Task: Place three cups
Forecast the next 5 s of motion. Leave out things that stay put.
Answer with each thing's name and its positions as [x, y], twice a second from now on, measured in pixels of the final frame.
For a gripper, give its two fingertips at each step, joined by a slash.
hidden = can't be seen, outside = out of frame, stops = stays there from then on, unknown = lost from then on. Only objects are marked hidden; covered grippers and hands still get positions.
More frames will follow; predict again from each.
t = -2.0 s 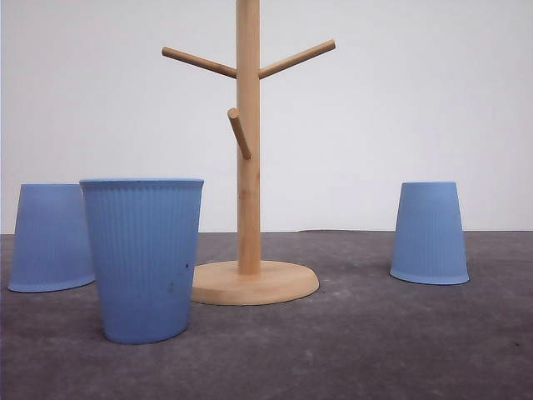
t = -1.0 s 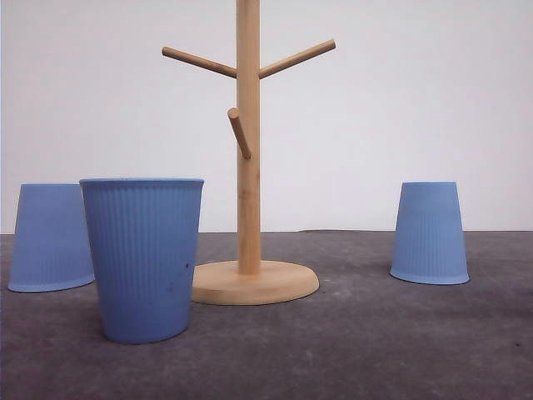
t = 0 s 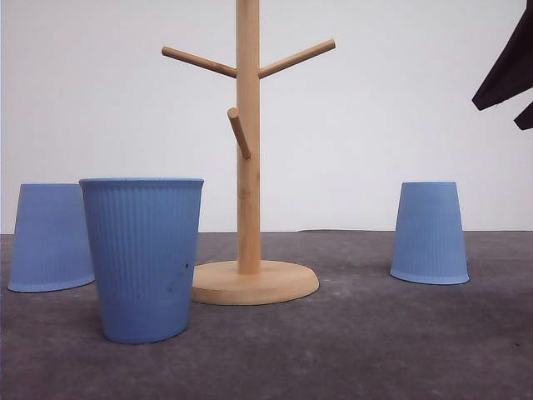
blue ribbed cup: [54, 238] [54, 238] [54, 238] [54, 238] [55, 236] [38, 191] [59, 74] [103, 45] [160, 70] [175, 82] [178, 85]
left gripper: outside outside [90, 181]/[14, 199] [90, 218]/[19, 232] [88, 220]/[23, 227] [79, 173]/[12, 182] [81, 43]/[32, 88] [122, 13]/[84, 66] [172, 37]/[146, 95] [185, 47]/[161, 107] [181, 51]/[152, 116]
right gripper: [476, 105]/[517, 125] [464, 96]/[506, 119] [455, 89]/[496, 113] [455, 88]/[497, 112] [454, 87]/[497, 112] [454, 86]/[496, 111] [452, 84]/[495, 109] [446, 73]/[489, 97] stops

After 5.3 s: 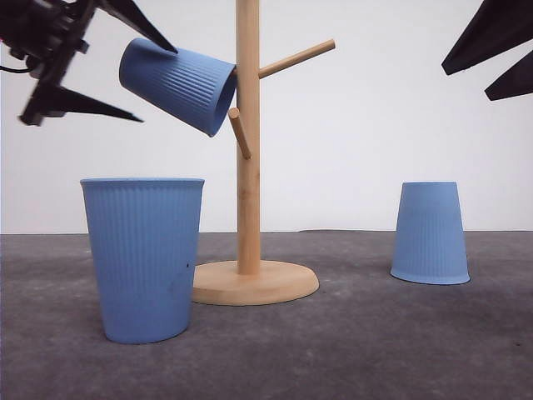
blue ribbed cup: [430, 233] [430, 233] [430, 233] [430, 233] [430, 233] [430, 232] [462, 179] [496, 108] [433, 29] [363, 51] [325, 73]
left gripper: [177, 52]/[143, 122] [133, 25]/[98, 86] [76, 42]/[36, 91] [57, 68]/[14, 116] [56, 72]/[12, 119] [57, 68]/[14, 116] [58, 65]/[15, 113] [59, 62]/[16, 110] stops
right gripper: [445, 70]/[487, 95] [445, 70]/[487, 95] [452, 78]/[500, 99] [450, 111]/[511, 132] [408, 166]/[468, 181] [400, 201]/[455, 208] [441, 141]/[491, 151] [486, 56]/[529, 76] [444, 0]/[463, 40] [369, 9]/[388, 68] [330, 27]/[352, 91]

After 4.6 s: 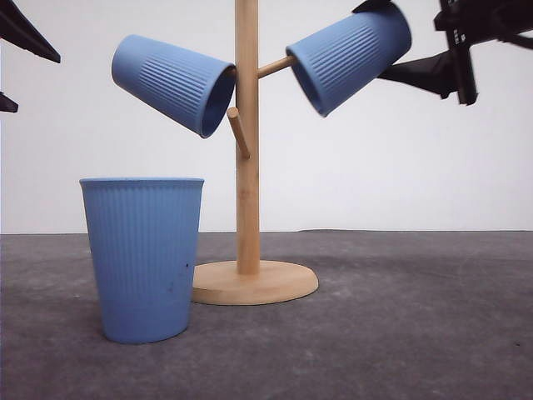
blue ribbed cup: [348, 58] [320, 77] stops
blue ribbed cup: [142, 258] [142, 258] [142, 258] [142, 258] [142, 258] [142, 258] [201, 112] [354, 33] [382, 37] [401, 64] [258, 48]
left gripper: [60, 59]/[17, 108] [60, 59]/[17, 108] [60, 59]/[17, 108] [57, 70]/[14, 123] [88, 120]/[34, 173] [133, 229]/[94, 265] [208, 112]/[171, 165] [325, 42]/[298, 103] [311, 7]/[289, 110] [256, 0]/[183, 116] [115, 3]/[43, 64]
right gripper: [353, 11]/[373, 77] [325, 31]/[346, 95] [322, 31]/[345, 99] [335, 46]/[358, 117] [384, 105]/[431, 167] [429, 99]/[482, 153] [417, 54]/[443, 138] [400, 17]/[416, 104] [382, 3]/[394, 124] [377, 0]/[415, 157] [259, 0]/[249, 118]

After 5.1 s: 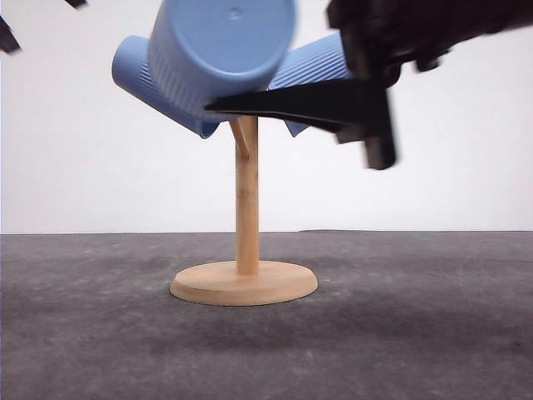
blue ribbed cup: [222, 42] [233, 109] [239, 123] [245, 137] [250, 148] [243, 153] [240, 153] [240, 153] [240, 153] [238, 154] [234, 154]
right gripper: [229, 0]/[206, 107] [229, 38]/[212, 155] [231, 55]/[218, 164] [232, 71]/[225, 172] [228, 81]/[227, 177] [215, 73]/[223, 170] [263, 85]/[283, 186] [385, 135]/[432, 202] [474, 141]/[527, 161] [497, 111]/[531, 133] [498, 110]/[531, 133]

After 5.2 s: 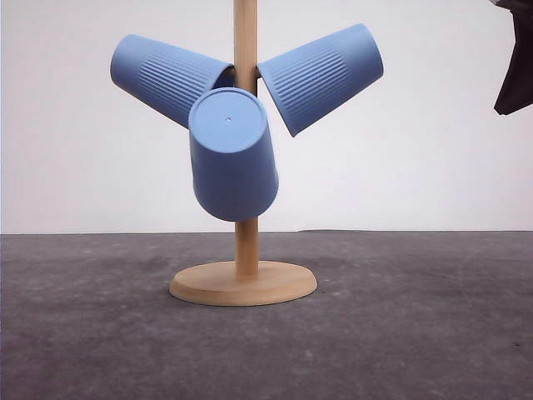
right gripper: [498, 110]/[531, 132] [498, 110]/[531, 132] [500, 109]/[531, 131] [507, 103]/[531, 125] outside outside outside outside outside outside outside

